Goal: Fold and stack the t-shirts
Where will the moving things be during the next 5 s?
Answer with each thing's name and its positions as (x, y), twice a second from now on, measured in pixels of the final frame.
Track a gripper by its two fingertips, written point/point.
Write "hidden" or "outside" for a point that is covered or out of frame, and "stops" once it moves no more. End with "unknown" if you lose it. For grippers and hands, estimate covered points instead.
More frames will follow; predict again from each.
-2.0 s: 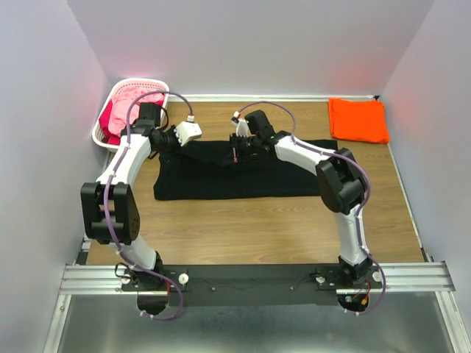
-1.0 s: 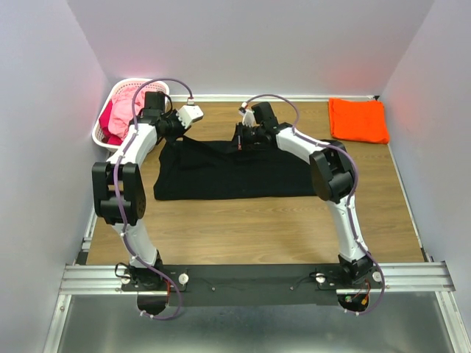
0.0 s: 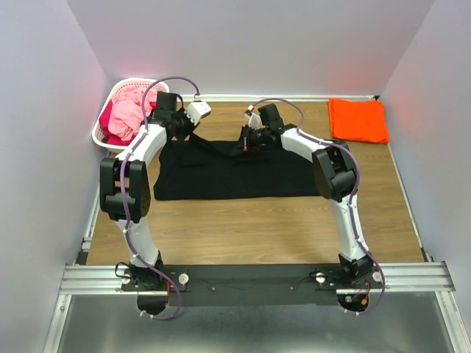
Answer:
black t-shirt: (250, 169) (250, 169) (250, 169) (250, 169) (250, 169) (251, 172) (250, 174) (249, 177) (244, 188) (247, 186) (247, 184)
robot's left gripper: (190, 132)/(190, 132) (186, 141)/(186, 141) (182, 163)/(182, 163) (185, 151)/(188, 155) (199, 160)/(201, 162) (200, 141)/(201, 142) (198, 105)/(205, 109) (200, 132)/(205, 135) (208, 139)/(212, 142) (228, 120)/(234, 124) (214, 108)/(220, 112)
robot's right gripper: (231, 155)/(231, 155) (233, 156)/(233, 156) (234, 164)/(235, 165) (245, 139)/(252, 140) (285, 151)/(292, 149) (292, 178)/(297, 176) (279, 179)/(284, 177) (285, 202)/(288, 199) (261, 225)/(267, 222) (256, 156)/(262, 153) (250, 140)/(254, 139)

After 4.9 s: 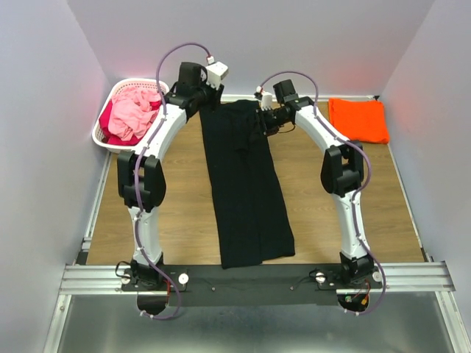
black t-shirt: (247, 184) (248, 183) (256, 176) (259, 171) stops
robot's left gripper: (213, 101)/(219, 105) (216, 132)/(222, 134) (217, 134)/(222, 137) (215, 135)/(225, 140) (194, 86)/(212, 106) (225, 169)/(224, 195) (246, 227)/(241, 238) (248, 237)/(240, 249) (244, 242)/(237, 252) (238, 246)/(237, 247) (238, 246)/(238, 246)
robot's right gripper: (250, 140)/(254, 139) (251, 140)/(255, 140) (265, 134)/(267, 134) (261, 129)/(271, 129) (271, 94)/(289, 85) (289, 182)/(295, 161) (305, 244)/(300, 229) (304, 247)/(297, 234) (302, 245)/(298, 233) (298, 237)/(298, 237) (298, 234)/(298, 234)

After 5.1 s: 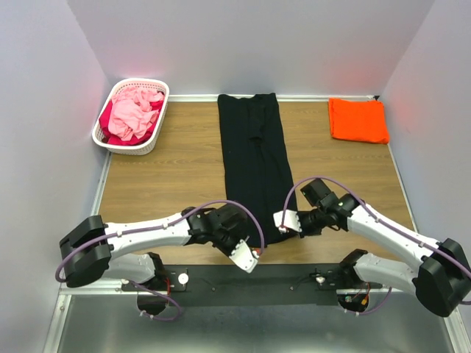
black t-shirt: (258, 170) (257, 161) (256, 155) (256, 148) (255, 143) (255, 142) (255, 142) (253, 142) (244, 144) (245, 144) (248, 145)
robot's left gripper: (238, 245)/(238, 245) (234, 204)/(234, 204) (232, 187)/(232, 187) (231, 156)/(231, 156) (227, 137)/(227, 137) (219, 118)/(221, 133) (221, 162)/(228, 169) (227, 177)/(227, 177) (227, 160)/(230, 163) (243, 180)/(246, 183) (226, 186)/(228, 185)
robot's right gripper: (298, 232)/(298, 232) (292, 213)/(292, 213) (292, 194)/(292, 194) (288, 168)/(288, 168) (283, 146)/(283, 146) (283, 142)/(289, 126) (283, 165)/(290, 160) (283, 180)/(288, 178) (279, 165)/(286, 161) (251, 185)/(254, 186) (262, 192)/(264, 194)

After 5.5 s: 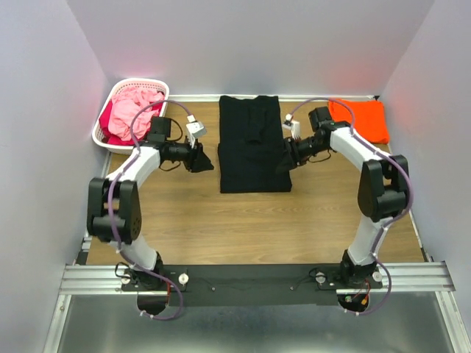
black t-shirt: (252, 145) (252, 145) (252, 145) (252, 144) (252, 144) (252, 143) (252, 145) (257, 171) (256, 179) (256, 183) (252, 208)
robot's left gripper: (212, 162)/(214, 167) (231, 173)/(231, 181) (235, 181)/(234, 190) (230, 187)/(228, 196) (228, 186)/(227, 193) (227, 190)/(227, 190) (227, 175)/(227, 175) (231, 209)/(231, 209) (231, 153)/(231, 153) (230, 176)/(230, 176) (225, 184)/(226, 194)
robot's right gripper: (276, 172)/(281, 170) (285, 189)/(288, 181) (283, 195)/(285, 185) (284, 190)/(286, 182) (281, 190)/(282, 179) (281, 187)/(281, 185) (283, 171)/(283, 171) (297, 196)/(297, 196) (288, 165)/(288, 165) (283, 179)/(283, 179) (278, 203)/(282, 194)

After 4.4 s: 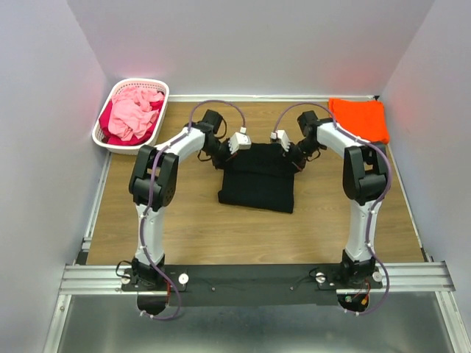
black t-shirt: (258, 177) (252, 208) (251, 210) (251, 210) (252, 208) (253, 201) (253, 200) (253, 200) (253, 200) (253, 198) (254, 196)
robot's left gripper: (231, 171)/(231, 171) (222, 190)/(223, 195) (251, 185)/(249, 197) (252, 192)/(250, 201) (253, 193)/(253, 193) (261, 169)/(261, 169) (256, 166)/(256, 166) (258, 170)/(258, 170) (260, 166)/(260, 166) (260, 164)/(260, 164) (256, 143)/(258, 161)
robot's right gripper: (284, 176)/(284, 176) (280, 207)/(282, 200) (266, 172)/(268, 171) (257, 176)/(260, 176) (255, 187)/(256, 187) (255, 192)/(256, 192) (256, 186)/(258, 186) (257, 165)/(259, 164) (254, 178)/(256, 178) (257, 171)/(259, 169) (261, 142)/(271, 133)

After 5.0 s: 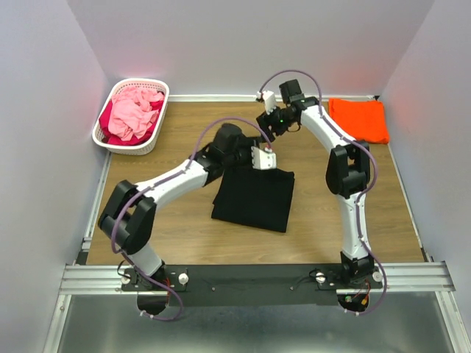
black t-shirt: (254, 196) (254, 196) (254, 196) (254, 196) (254, 194) (254, 183) (253, 178) (254, 176) stops
robot's left gripper: (256, 143)/(258, 161) (227, 140)/(231, 157) (230, 151)/(231, 167) (235, 164)/(236, 169) (227, 166)/(227, 166) (227, 155)/(227, 155) (203, 137)/(209, 143) (246, 153)/(248, 154) (221, 143)/(225, 145) (246, 189)/(250, 194) (228, 187)/(232, 188)
robot's right gripper: (261, 142)/(271, 133) (295, 142)/(304, 136) (288, 171)/(294, 166) (285, 182)/(289, 178) (292, 173)/(292, 173) (289, 161)/(289, 161) (283, 144)/(295, 139) (268, 159)/(271, 160) (265, 142)/(275, 144) (255, 187)/(262, 192) (265, 192)/(270, 200)

